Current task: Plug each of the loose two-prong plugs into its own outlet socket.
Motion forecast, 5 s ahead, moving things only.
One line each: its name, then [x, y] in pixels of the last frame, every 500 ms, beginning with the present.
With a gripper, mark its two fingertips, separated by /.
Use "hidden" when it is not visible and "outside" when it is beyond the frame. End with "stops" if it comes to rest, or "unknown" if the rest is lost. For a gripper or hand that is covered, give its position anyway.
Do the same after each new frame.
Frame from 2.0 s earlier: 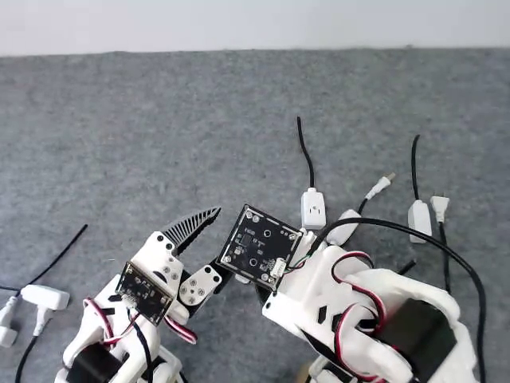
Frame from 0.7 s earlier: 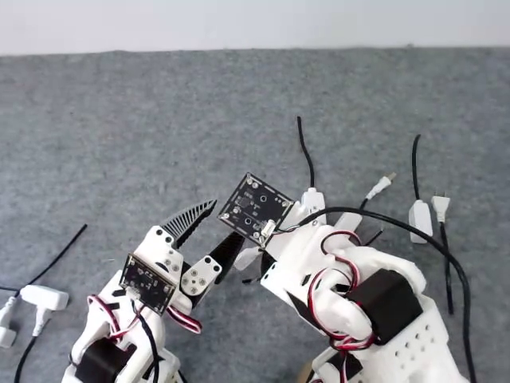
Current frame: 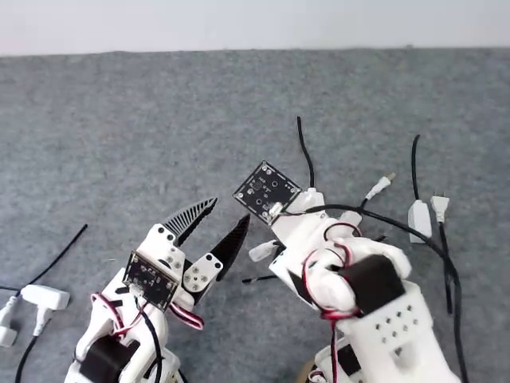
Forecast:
white two-prong plug with black cord: [295, 244] [283, 233] [279, 222] [279, 224] [279, 225] [278, 226] [276, 229] [276, 231] hidden hidden hidden
left gripper: [218, 198]/[250, 214] [215, 195]/[248, 211] [201, 186]/[236, 198] stops
right gripper: [273, 255]/[277, 239] [266, 241]/[270, 227] [263, 230]/[268, 218] [263, 232]/[268, 220] [263, 233]/[268, 220] [265, 234]/[267, 221] [262, 236]/[264, 222] [263, 237]/[265, 223] [267, 234]/[270, 220] [272, 232]/[275, 217] [267, 231]/[270, 216]

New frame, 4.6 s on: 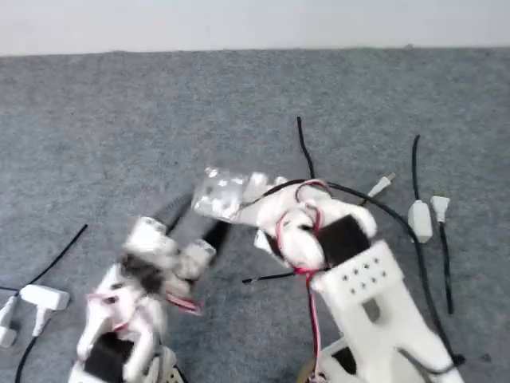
left gripper: [202, 187]/[237, 199] [204, 187]/[238, 199] [205, 187]/[239, 199] [203, 186]/[238, 199] [205, 185]/[239, 198] [209, 188]/[243, 201] [211, 189]/[244, 203] [213, 190]/[246, 205] [219, 194]/[250, 210] [229, 201]/[258, 220] [215, 192]/[246, 208]
right gripper: [273, 231]/[276, 216] [265, 231]/[269, 216] [260, 231]/[263, 216] [260, 230]/[263, 215] [260, 235]/[263, 220] [261, 235]/[264, 220] [259, 237]/[262, 222] [258, 238]/[261, 223] [258, 240]/[262, 225] [255, 246]/[258, 231] [251, 248]/[254, 232]

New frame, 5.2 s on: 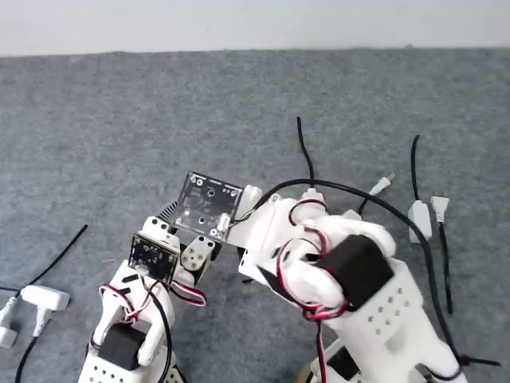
white two-prong plug with black cord: hidden hidden hidden hidden [357, 196] [355, 195] [352, 196] [348, 197] stops
left gripper: [201, 184]/[234, 197] [172, 176]/[208, 181] [152, 170]/[188, 171] [137, 166]/[173, 166] [134, 164]/[169, 165] [148, 167]/[182, 169] stops
right gripper: [251, 248]/[254, 233] [279, 231]/[281, 216] [299, 220]/[299, 206] [314, 214]/[313, 200] [323, 210]/[320, 197] [321, 211]/[318, 197] [319, 211]/[316, 198] stops

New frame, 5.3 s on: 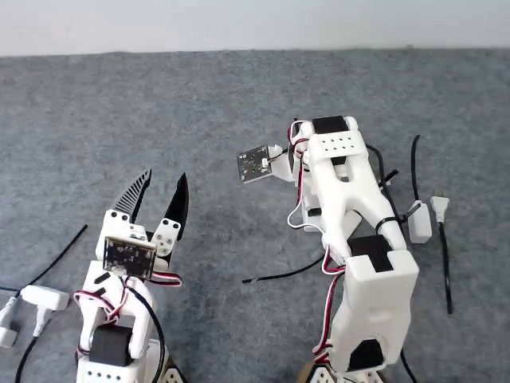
white two-prong plug with black cord: [343, 196] [340, 195] [337, 194] [335, 194] [334, 197] [333, 200] [333, 200] [333, 200] [333, 200] [333, 200] hidden
white outlet socket with black cord: [311, 193] [311, 193] [311, 193] [311, 193] [311, 193] [311, 193] [311, 193] [311, 193] [311, 193] [311, 193] [312, 180]
left gripper: [151, 168]/[185, 172] [152, 168]/[185, 172] [153, 168]/[186, 172] [153, 168]/[187, 172] [163, 171]/[196, 176] [181, 177]/[214, 184] [227, 211]/[259, 225] [260, 227]/[285, 247] [282, 225]/[300, 249] [303, 220]/[314, 246] [307, 200]/[319, 223]
right gripper: [316, 213]/[312, 199] [315, 213]/[312, 199] [315, 213]/[312, 199] [315, 213]/[312, 197] [315, 201]/[313, 171] [309, 151]/[331, 101] [342, 184]/[397, 159] [353, 257]/[418, 230] [353, 273]/[420, 243] stops

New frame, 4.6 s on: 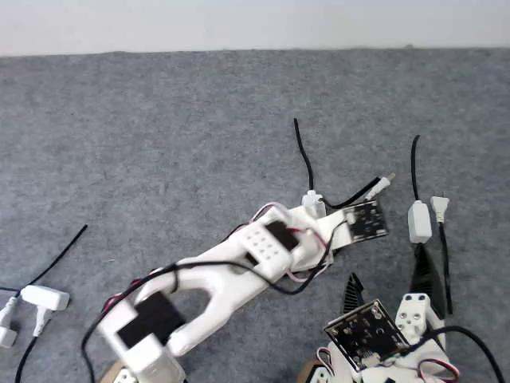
white two-prong plug with black cord: [333, 200] hidden [335, 211] [309, 209] [288, 208] [292, 211] [287, 208] [272, 202] [238, 189] [214, 184] [153, 172]
white outlet socket with black cord: [311, 193] [312, 177] [318, 161] [322, 160] [331, 170] [341, 176] [337, 175] [313, 163] [255, 139] [218, 132] [191, 143]
left gripper: [307, 219]/[317, 246] [307, 195]/[319, 217] [304, 182]/[317, 196] [295, 180]/[306, 189] [295, 184]/[305, 192] [306, 190]/[314, 199] [299, 185]/[306, 195] [279, 178]/[288, 188] [236, 168]/[247, 177] [203, 163]/[215, 172] [145, 160]/[158, 168]

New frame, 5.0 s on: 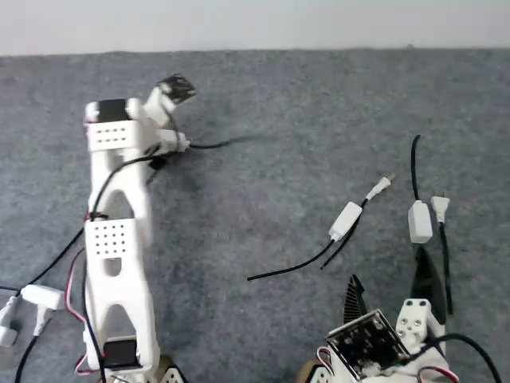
white two-prong plug with black cord: [153, 172] [132, 168] [124, 166] [124, 166] hidden [124, 166] stops
white outlet socket with black cord: [191, 143] [185, 150] stops
white outlet socket with black cord: [418, 205] [418, 205] [418, 205] [418, 205] [418, 205] [418, 205] [419, 205] [411, 203] [402, 202] stops
left gripper: [145, 160]/[158, 168] [87, 162]/[111, 173] [71, 125]/[109, 127] [102, 78]/[158, 79] [136, 119]/[189, 128] [181, 184]/[218, 201] [208, 206]/[239, 225] [211, 207]/[241, 227] [219, 211]/[246, 232] [225, 214]/[251, 235] [226, 215]/[251, 235]
right gripper: [354, 274]/[420, 245] [354, 274]/[420, 245] [353, 268]/[419, 237] [387, 227]/[445, 205] [430, 234]/[479, 219] [435, 244]/[481, 231] [430, 230]/[469, 219] [424, 223]/[457, 213] [416, 219]/[447, 210] stops

